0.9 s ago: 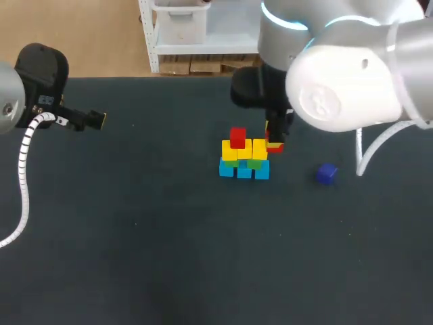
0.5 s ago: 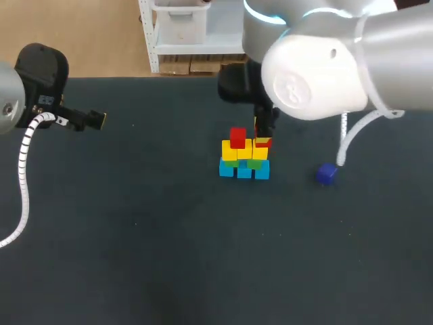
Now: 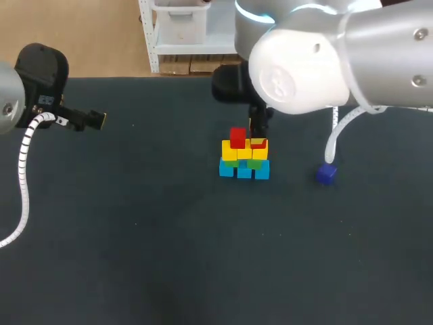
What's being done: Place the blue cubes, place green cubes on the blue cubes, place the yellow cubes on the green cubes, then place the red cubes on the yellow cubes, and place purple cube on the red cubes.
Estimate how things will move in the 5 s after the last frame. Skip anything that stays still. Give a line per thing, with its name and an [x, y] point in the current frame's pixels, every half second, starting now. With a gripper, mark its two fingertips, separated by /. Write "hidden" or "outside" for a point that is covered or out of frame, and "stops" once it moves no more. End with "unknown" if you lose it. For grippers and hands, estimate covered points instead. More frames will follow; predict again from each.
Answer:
robot's right gripper: [257, 142]/[255, 131] [254, 142]/[253, 131] [252, 141]/[252, 130] [253, 146]/[251, 126] [256, 142]/[255, 119] [257, 139]/[257, 128] [256, 140]/[255, 129] [263, 141]/[262, 111] [303, 144]/[308, 115] [325, 169]/[336, 140] [326, 184]/[337, 158]

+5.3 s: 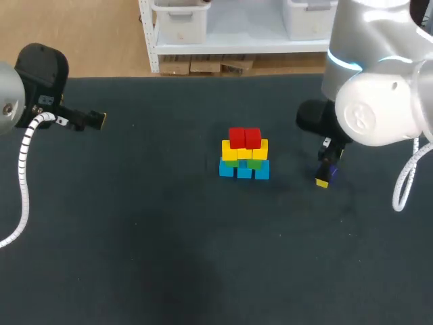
purple cube: [327, 174] [327, 173] [311, 141] [287, 118] [266, 123] [251, 127] [248, 129] stops
robot's right gripper: [324, 185]/[336, 160] [327, 175]/[331, 166] [324, 147]/[326, 137] [285, 115]/[283, 103] [260, 125]/[258, 113] [253, 130]/[252, 119] [252, 131]/[250, 121] [251, 132]/[249, 121] [250, 132]/[249, 122] [249, 132]/[247, 120] [249, 139]/[247, 112]

